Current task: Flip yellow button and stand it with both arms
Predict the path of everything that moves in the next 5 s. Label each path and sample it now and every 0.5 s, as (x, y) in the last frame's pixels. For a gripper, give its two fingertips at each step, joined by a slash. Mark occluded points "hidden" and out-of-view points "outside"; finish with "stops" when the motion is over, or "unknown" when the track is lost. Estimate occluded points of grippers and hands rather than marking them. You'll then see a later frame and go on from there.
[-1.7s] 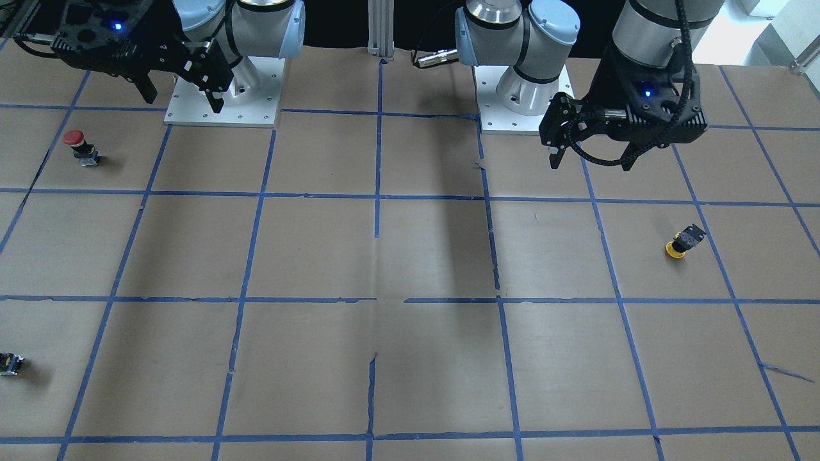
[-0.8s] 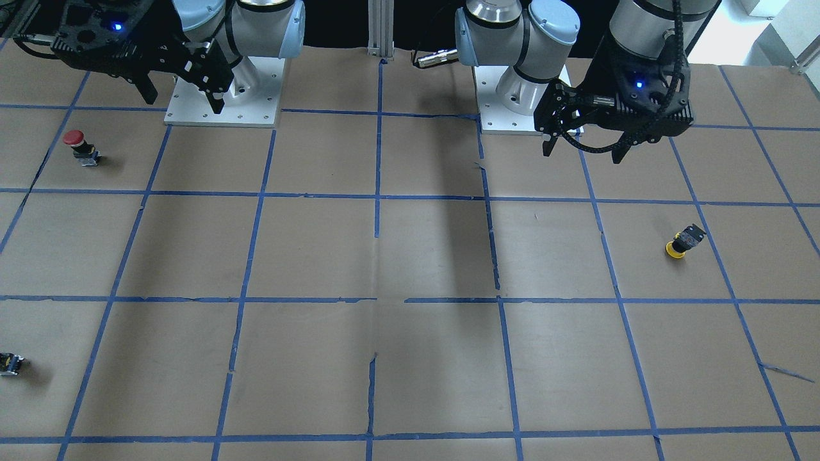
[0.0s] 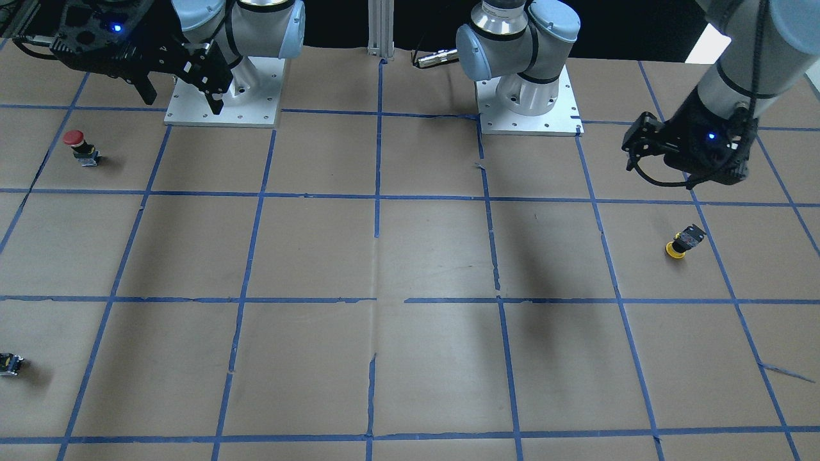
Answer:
yellow push button: (685, 241) (685, 241) (685, 241) (685, 241) (685, 241) (685, 241) (685, 241) (685, 240) (662, 235) (610, 223) (558, 212)
robot's left gripper: (708, 197)/(655, 178) (737, 235)/(690, 213) (721, 245)/(681, 220) (709, 249)/(673, 221) (708, 245)/(672, 219) (706, 245)/(672, 221) (704, 246)/(672, 223) (697, 245)/(674, 228) (697, 240)/(681, 229) (674, 229)/(657, 217) (585, 220)/(571, 205)
robot's right gripper: (213, 112)/(152, 103) (212, 112)/(151, 103) (213, 112)/(153, 103) (214, 112)/(153, 103) (214, 112)/(153, 103) (215, 111)/(154, 103) (217, 107)/(156, 99) (219, 107)/(159, 100) (221, 109)/(161, 101) (235, 103)/(178, 97) (276, 108)/(238, 91)

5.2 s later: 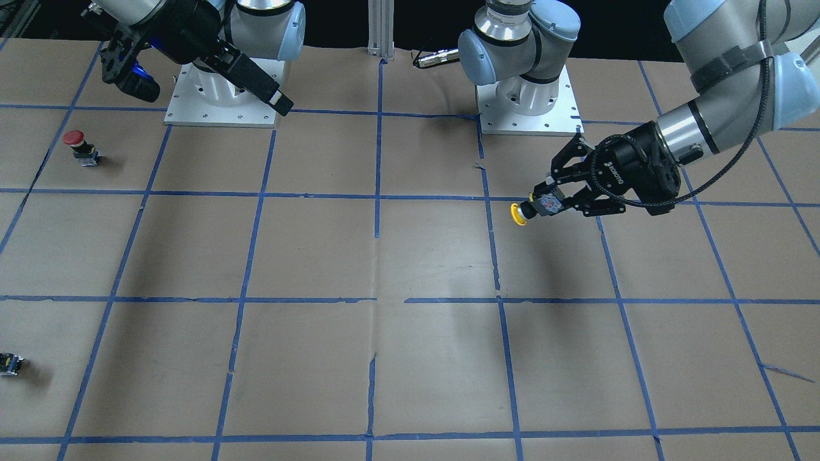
yellow push button: (538, 207) (457, 168) (429, 134) (408, 101) (388, 70) (387, 69) (386, 68) (386, 67) (386, 67) (386, 67) (378, 71)
robot's left gripper: (548, 211)/(535, 194) (461, 175)/(451, 152) (420, 128)/(414, 97) (406, 96)/(404, 64) (393, 80)/(391, 49) (390, 77)/(389, 47) (390, 76)/(388, 47) (390, 77)/(388, 47) (389, 77)/(387, 47) (389, 76)/(387, 46) (391, 82)/(389, 39)
robot's right gripper: (282, 111)/(252, 89) (273, 103)/(265, 73) (284, 94)/(284, 62) (281, 100)/(292, 61) (285, 101)/(293, 61) (310, 92)/(309, 49) (337, 100)/(332, 51) (356, 97)/(348, 46) (358, 97)/(351, 52) (363, 86)/(360, 63) (362, 85)/(359, 62)

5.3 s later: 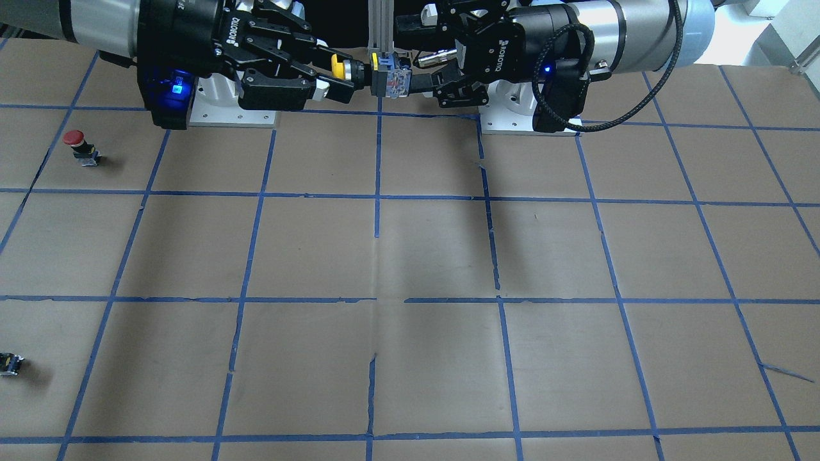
yellow push button: (372, 74) (295, 95) (219, 115) (142, 135) (101, 162) (63, 190) (30, 216) (33, 219) (40, 229) (44, 231) (48, 232)
robot's left gripper: (394, 83)/(392, 31) (400, 82)/(393, 25) (434, 128)/(406, 90) (484, 152)/(437, 131) (555, 162)/(495, 150) (566, 184)/(502, 172) (584, 181)/(524, 172) (598, 179)/(536, 171) stops
robot's right gripper: (345, 94)/(344, 70) (281, 123)/(280, 102) (231, 135)/(218, 123) (151, 139)/(128, 137) (64, 171)/(36, 180) (35, 197)/(9, 210) (39, 207)/(17, 223) (41, 210)/(22, 227) (48, 220)/(32, 237) (49, 221)/(35, 237) (57, 224)/(45, 241)

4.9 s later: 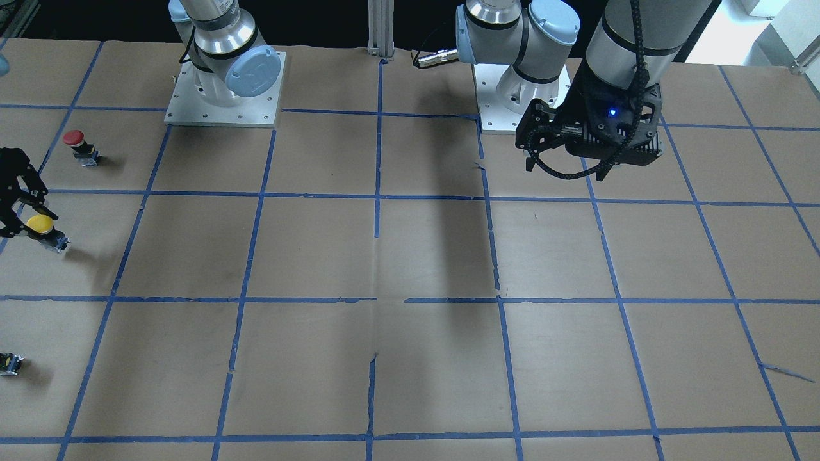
robot's right gripper: (55, 223)/(43, 240) (57, 225)/(44, 242) (57, 220)/(43, 239) (61, 211)/(40, 240) (39, 204)/(4, 238) (49, 165)/outside (99, 128)/(40, 139) (138, 116)/(82, 113) (170, 109)/(111, 104) (229, 120)/(167, 113) (245, 122)/(186, 115)

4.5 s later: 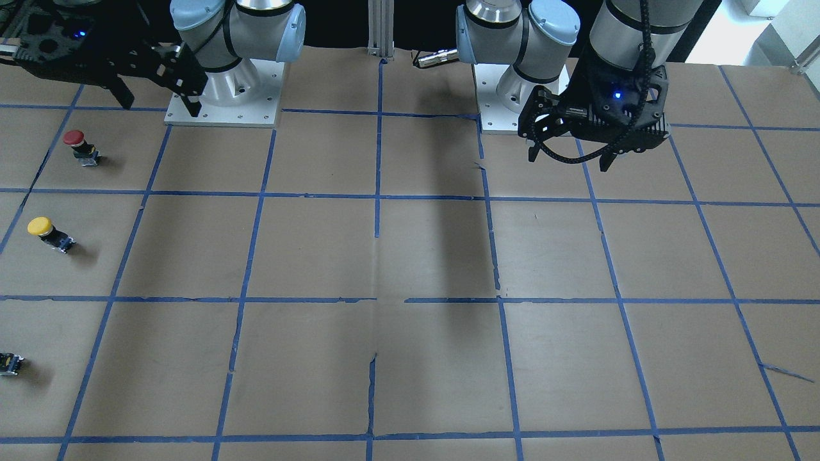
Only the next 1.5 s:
robot's right gripper: (227, 120)/(165, 113) (246, 122)/(187, 114) (218, 127)/(161, 115) (215, 126)/(158, 114)

